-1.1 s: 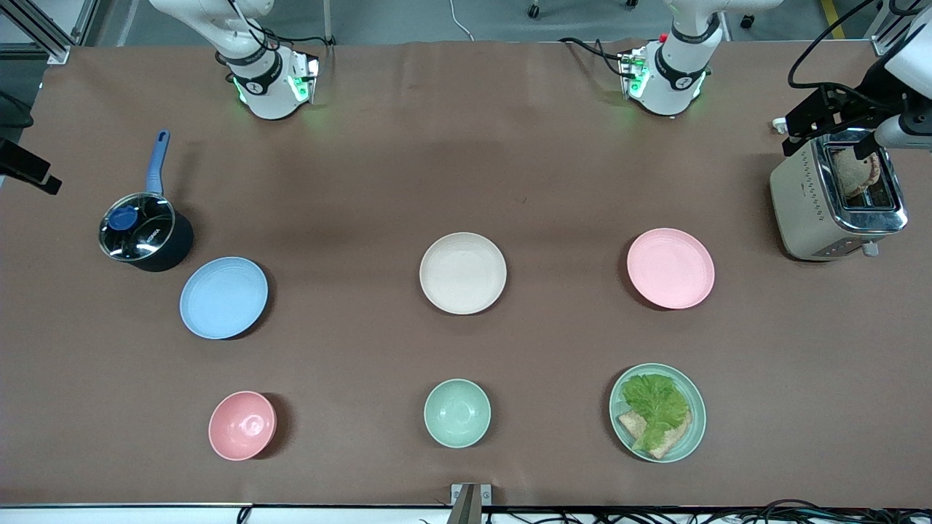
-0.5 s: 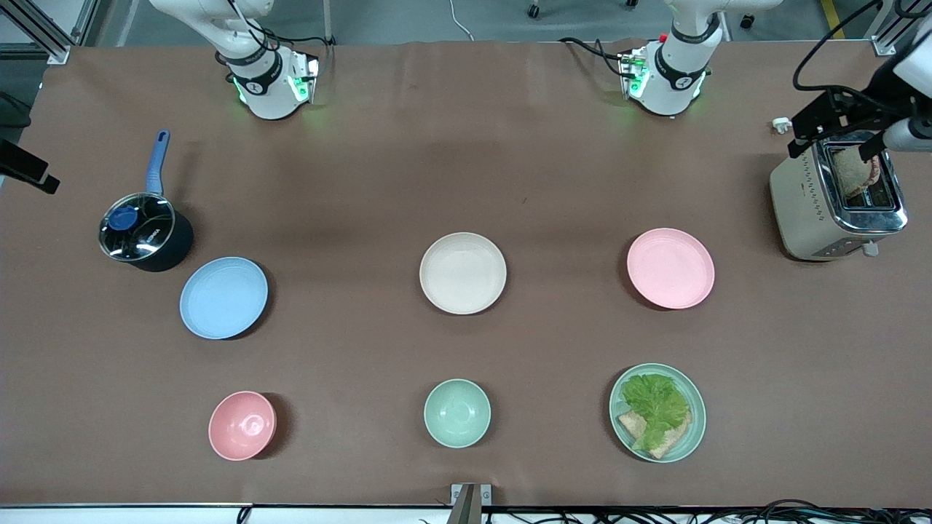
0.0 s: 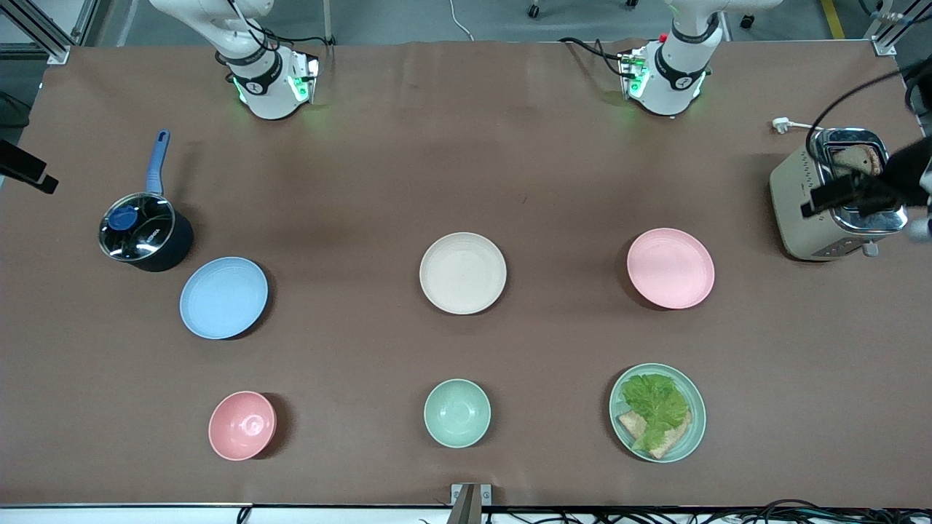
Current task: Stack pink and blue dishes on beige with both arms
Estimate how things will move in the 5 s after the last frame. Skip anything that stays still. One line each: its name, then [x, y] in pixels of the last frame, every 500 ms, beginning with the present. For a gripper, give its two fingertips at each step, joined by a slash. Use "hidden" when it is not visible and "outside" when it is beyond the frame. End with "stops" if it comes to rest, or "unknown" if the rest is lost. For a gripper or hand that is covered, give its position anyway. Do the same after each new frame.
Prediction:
pink plate: [670, 268] [670, 268] [670, 268] [670, 268] [671, 274] [631, 273] [552, 259] [494, 256] [476, 267] [469, 269] [467, 270]
blue plate: [224, 297] [224, 297] [224, 297] [224, 297] [226, 298] [234, 302] [245, 308] [304, 307] [402, 281] [424, 266] [441, 265]
robot's left gripper: [805, 213]/[857, 213] [747, 261]/[789, 267] [715, 273]/[746, 275] [702, 268]/[722, 268] [704, 272]/[711, 272] [706, 279]/[708, 280] [597, 261]/[599, 261] [532, 253]/[534, 253] [514, 258]/[520, 257] [506, 272]/[538, 269] [581, 281]/[627, 278]
robot's right gripper: outside/[53, 187] [13, 220]/[68, 226] [87, 287]/[120, 283] [167, 303]/[191, 297] [189, 299]/[201, 296] [188, 301]/[189, 301] [168, 302]/[170, 302] [268, 302]/[271, 302] [365, 269]/[367, 269] [388, 254]/[390, 254] [413, 246]/[415, 246]

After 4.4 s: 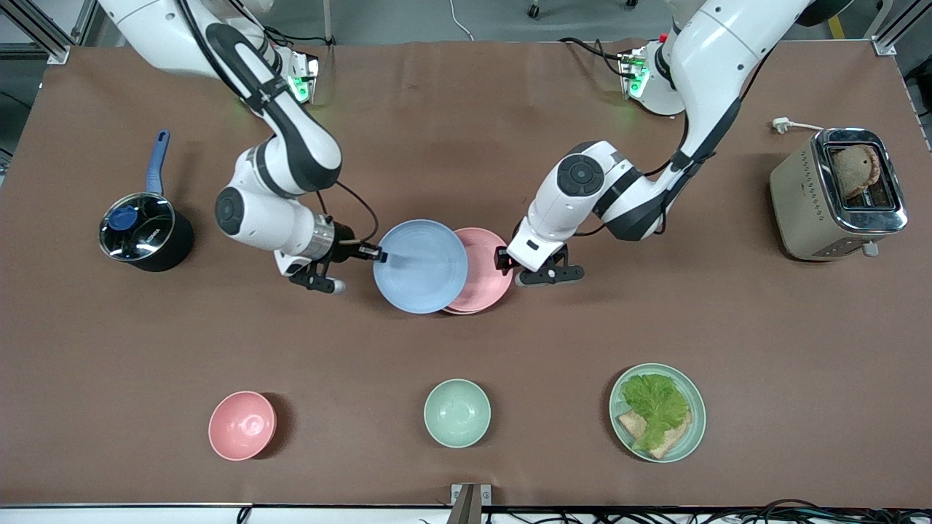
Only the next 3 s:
blue plate: [421, 266] [437, 265] [454, 264] [460, 268] stops
robot's left gripper: [505, 271]/[532, 268] [562, 280]/[607, 277] [677, 262]/[731, 265] [790, 201]/[858, 203] [827, 175]/[897, 174] [854, 151]/[923, 150] [845, 156]/[911, 154]
robot's right gripper: [381, 257]/[383, 258] [411, 245]/[413, 246] [418, 250]/[421, 251] [411, 252]/[431, 256] [321, 235]/[359, 238] [138, 228]/[187, 239] outside/[53, 200]

